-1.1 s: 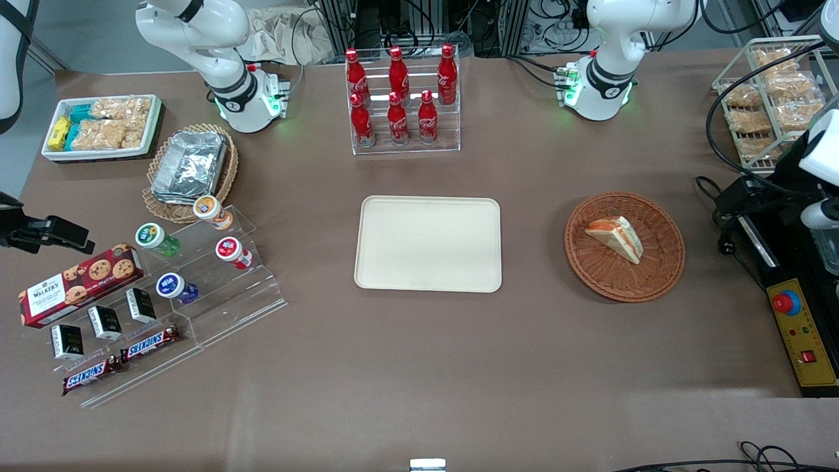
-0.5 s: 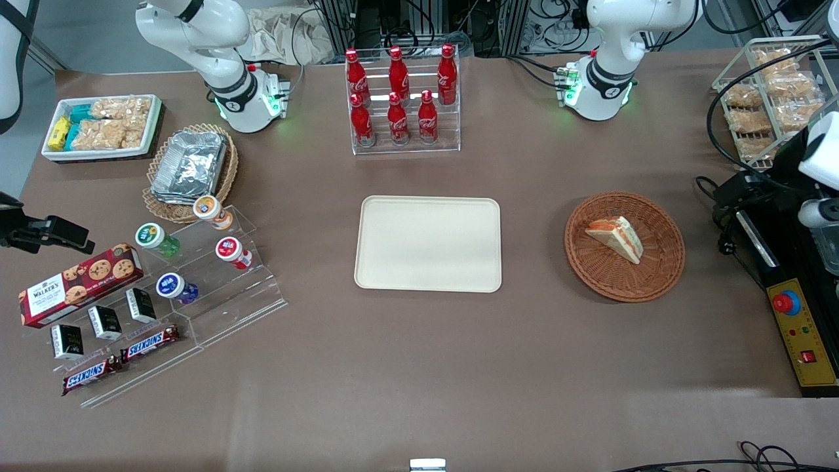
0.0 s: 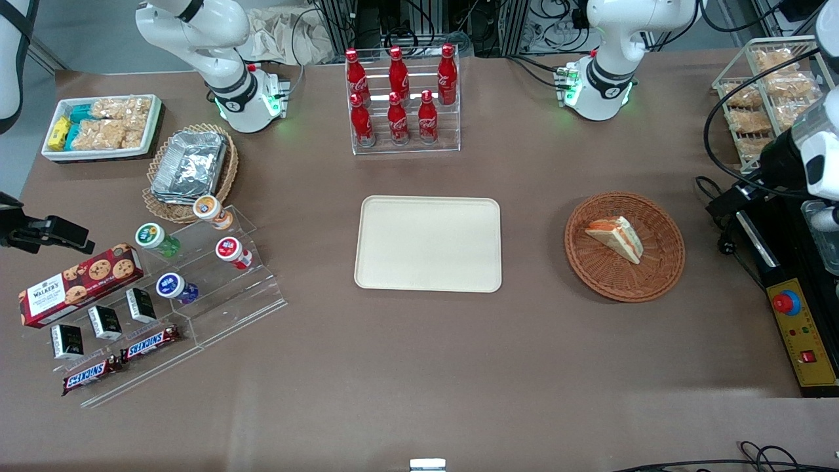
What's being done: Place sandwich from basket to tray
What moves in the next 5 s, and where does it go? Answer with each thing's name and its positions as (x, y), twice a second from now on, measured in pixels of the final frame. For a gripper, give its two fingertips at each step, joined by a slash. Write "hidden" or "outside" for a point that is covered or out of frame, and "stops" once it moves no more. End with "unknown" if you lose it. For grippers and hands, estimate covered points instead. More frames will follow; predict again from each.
triangular sandwich: (616, 239) (616, 239) (616, 239) (616, 239) (616, 239) (616, 239) (612, 235) (605, 229) (598, 223) (544, 238) (495, 248)
gripper: (712, 213)/(751, 187) (681, 225)/(708, 192) (641, 237)/(660, 205) (629, 247)/(643, 217) (614, 245)/(627, 217) (608, 244)/(619, 222) (612, 241)/(617, 231) (631, 223)/(636, 216) (588, 209)/(595, 202) (527, 216)/(535, 212) (488, 224)/(496, 223)

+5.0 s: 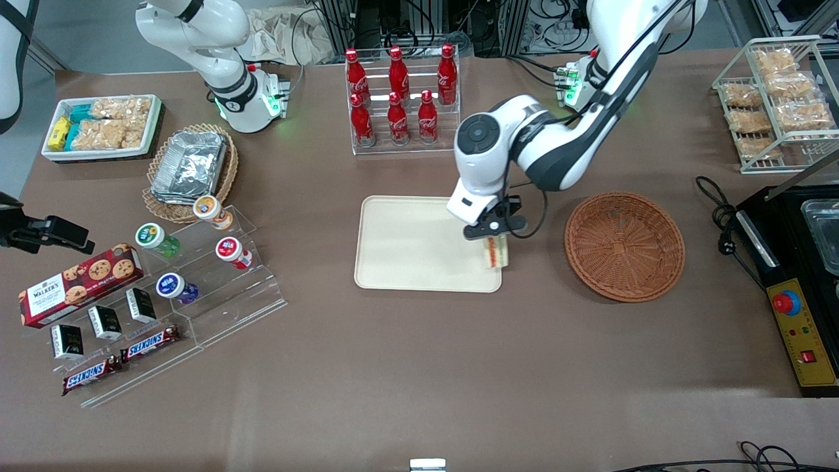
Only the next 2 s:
gripper: (490, 224)/(498, 222) (482, 227)/(489, 226) (476, 233)/(485, 232) (462, 239)/(495, 235) (457, 236)/(496, 223)

